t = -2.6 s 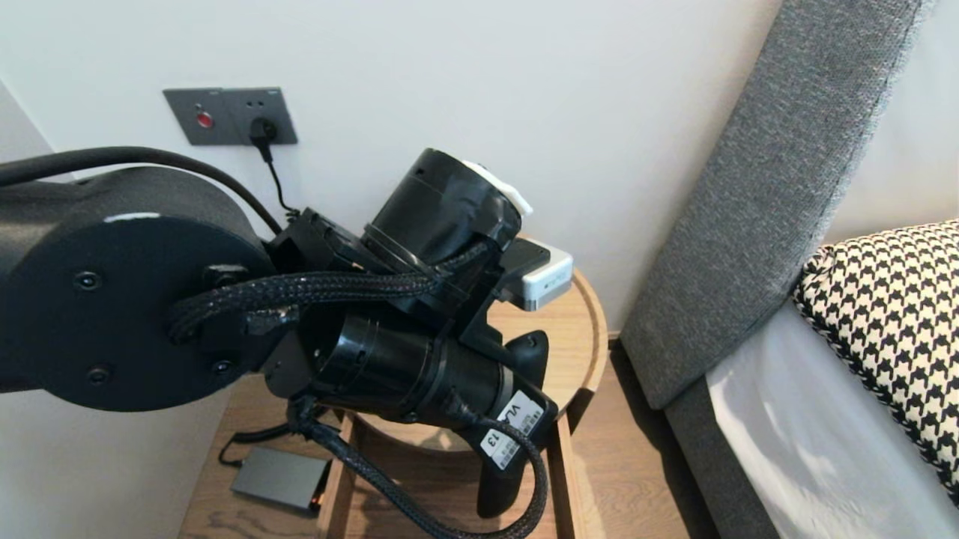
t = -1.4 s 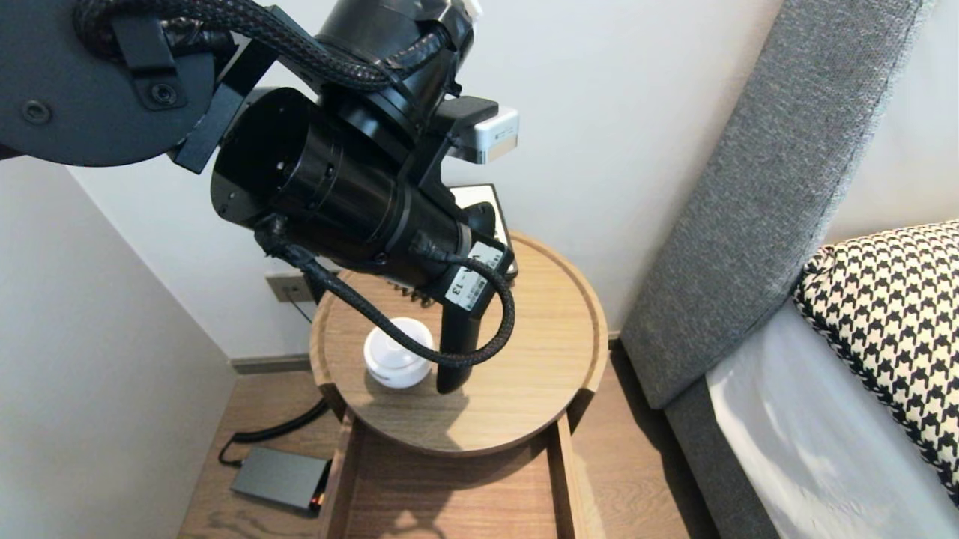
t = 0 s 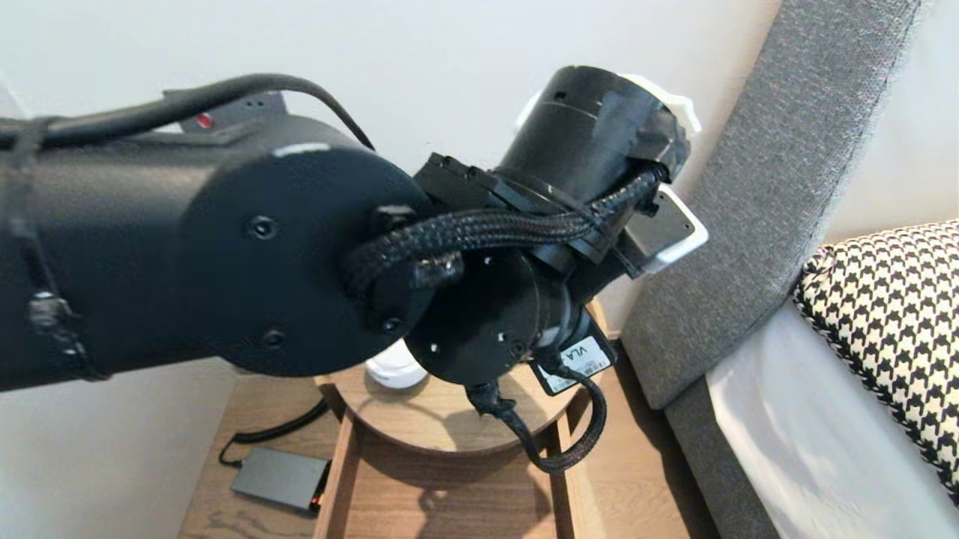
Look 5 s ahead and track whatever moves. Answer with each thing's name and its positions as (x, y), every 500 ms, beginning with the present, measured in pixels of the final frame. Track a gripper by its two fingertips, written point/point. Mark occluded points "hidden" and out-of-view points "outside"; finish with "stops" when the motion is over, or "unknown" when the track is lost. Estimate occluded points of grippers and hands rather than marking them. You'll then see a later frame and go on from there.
robot's left gripper: (559, 297)/(570, 314) (568, 324)/(576, 341) (569, 338)/(577, 354) (564, 328)/(573, 342) (571, 321)/(580, 334) (559, 318)/(567, 330) (549, 322)/(556, 334) (543, 326)/(550, 338) (542, 329)/(550, 341) (540, 323)/(554, 344) (529, 304)/(559, 348)

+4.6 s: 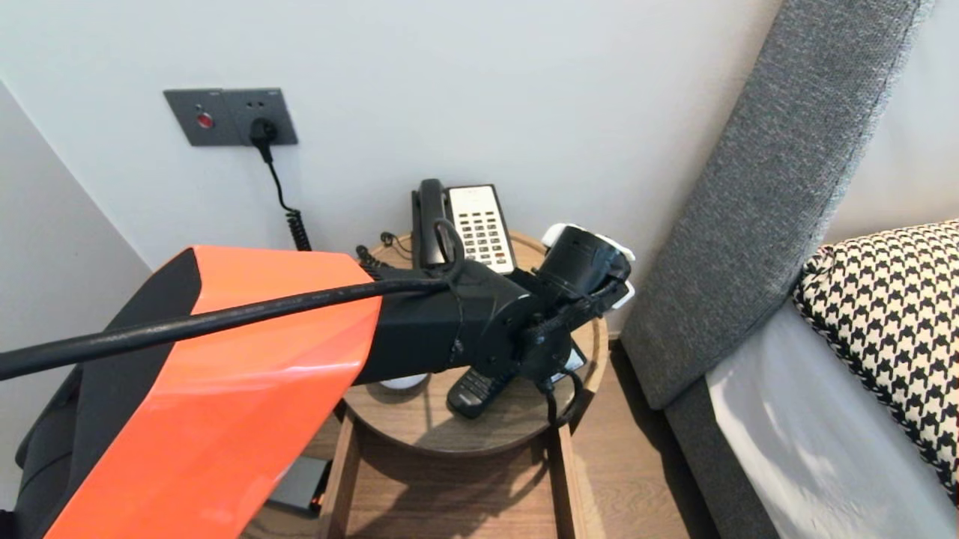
robot's left gripper: (536, 318)/(555, 346) (528, 300)/(561, 348) (517, 237)/(571, 296) (376, 126)/(436, 166) (166, 211)/(168, 212) outside outside outside outside outside outside

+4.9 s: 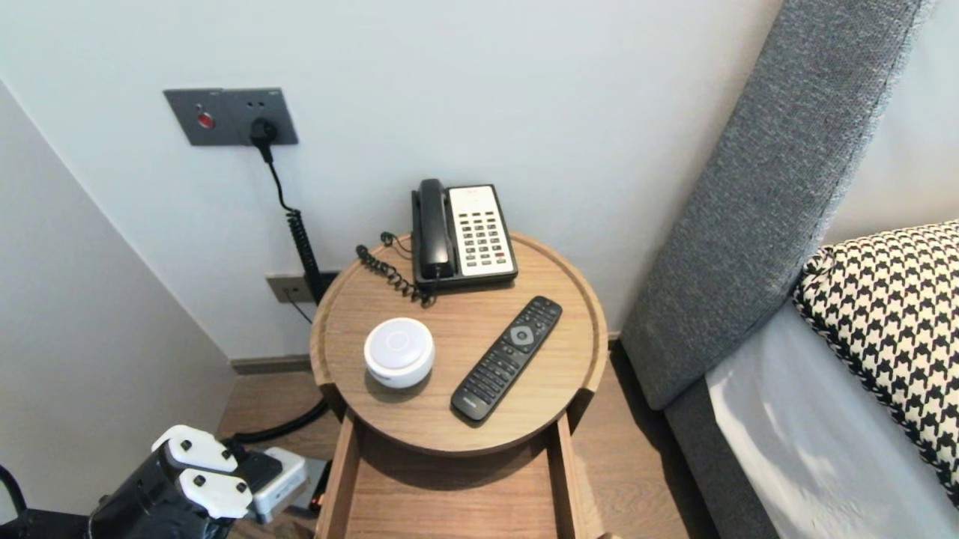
wooden drawer with curved front: (453, 509) (454, 484) (454, 458) (455, 432) (456, 410) (457, 398) stops
robot's left gripper: outside outside outside (384, 516)/(385, 516) (389, 475)/(390, 475) (389, 468)/(390, 468) (345, 512)/(346, 512) (232, 506)/(233, 506) (97, 528)/(99, 528) outside outside

